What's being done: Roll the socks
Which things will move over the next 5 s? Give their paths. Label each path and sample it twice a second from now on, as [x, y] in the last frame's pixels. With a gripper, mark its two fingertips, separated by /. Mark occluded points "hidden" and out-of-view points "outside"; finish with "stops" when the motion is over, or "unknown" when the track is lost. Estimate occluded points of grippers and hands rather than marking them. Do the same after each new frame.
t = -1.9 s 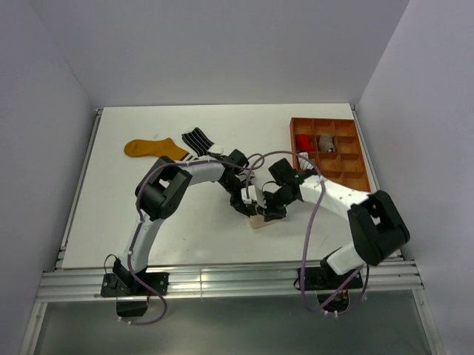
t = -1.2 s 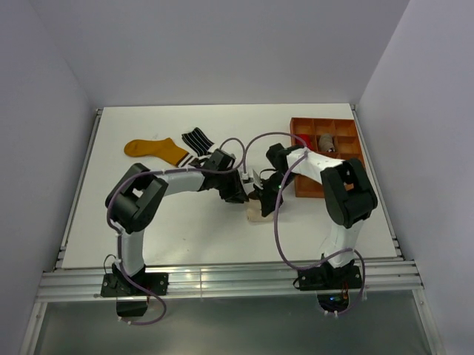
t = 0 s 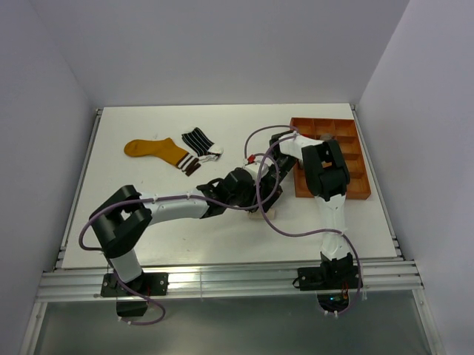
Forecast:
beige and brown sock: [262, 209] [264, 210] [265, 211] [267, 212] [268, 212] [269, 212] [268, 213] [265, 218] stops
robot's left gripper: [256, 198]/[262, 202] [257, 204]/[263, 209] [258, 206]/[265, 210] [265, 210]/[265, 210] [266, 211]/[266, 211] [269, 213]/[269, 213] [265, 212]/[265, 212] [261, 217]/[261, 217] [261, 219]/[261, 219] [260, 219]/[261, 218] [247, 206]/[252, 203]
robot's right gripper: [264, 211]/[264, 211] [266, 212]/[266, 211] [267, 212]/[267, 212] [268, 214]/[269, 212] [268, 210]/[269, 207] [274, 197]/[276, 192] [284, 210]/[286, 199] [274, 223]/[274, 206] [268, 228]/[266, 213] [267, 223]/[266, 219] [267, 220]/[266, 216]

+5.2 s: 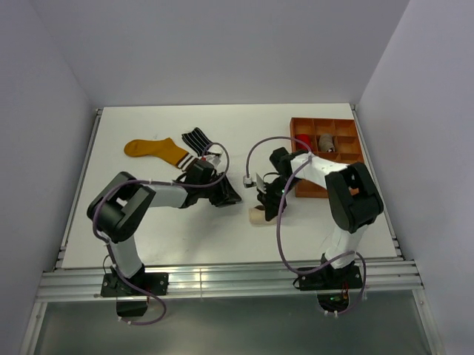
beige and brown sock: [262, 215] [263, 215] [264, 214] [264, 214] [267, 214] [272, 214] [275, 214] [277, 215] [279, 216] [278, 221] [275, 223]
robot's left gripper: [235, 201]/[241, 199] [239, 199]/[246, 200] [256, 203]/[265, 208] [259, 209]/[262, 212] [262, 211]/[265, 212] [266, 210]/[269, 211] [269, 211]/[272, 212] [269, 211]/[272, 213] [272, 214]/[275, 214] [272, 219]/[275, 219] [271, 222]/[274, 221]
robot's right gripper: [267, 219]/[267, 216] [267, 218]/[267, 215] [267, 217]/[267, 215] [267, 217]/[268, 215] [270, 217]/[270, 214] [274, 214]/[276, 209] [278, 214]/[281, 208] [276, 200]/[280, 193] [285, 208]/[290, 195] [284, 220]/[287, 203] [279, 230]/[280, 211]

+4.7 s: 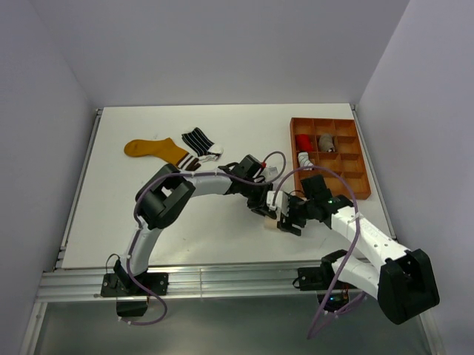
beige and brown sock: [276, 222] [274, 224] [271, 225] [266, 223] [265, 215] [274, 195] [305, 161] [339, 155] [337, 164] [331, 163] [326, 161]
robot's left gripper: [271, 219]/[274, 219] [271, 222]/[274, 221] [268, 224]/[271, 223] [265, 222]/[268, 221] [253, 204]/[257, 202] [248, 174]/[251, 172] [247, 166]/[250, 165] [246, 169]/[249, 168] [246, 169]/[249, 168] [247, 171]/[249, 169] [247, 173]/[249, 172]
robot's right gripper: [281, 229]/[283, 210] [278, 230]/[278, 211] [275, 232]/[274, 216] [272, 228]/[272, 221] [267, 222]/[268, 215] [272, 205]/[274, 199] [308, 161]/[313, 157] [336, 155]/[343, 152] [333, 165]/[340, 162] [326, 167]/[332, 164] [319, 167]/[325, 165]

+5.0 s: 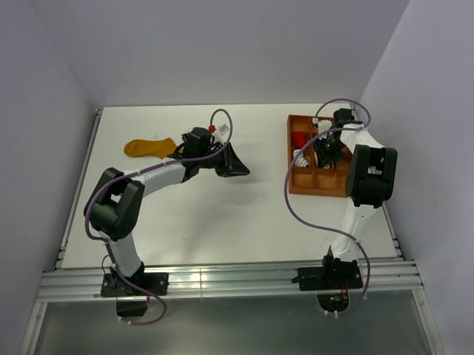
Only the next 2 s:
robot's right gripper: [319, 167]/[325, 165] [319, 167]/[325, 165] [317, 169]/[327, 166] [319, 164]/[331, 161] [321, 150]/[335, 146]

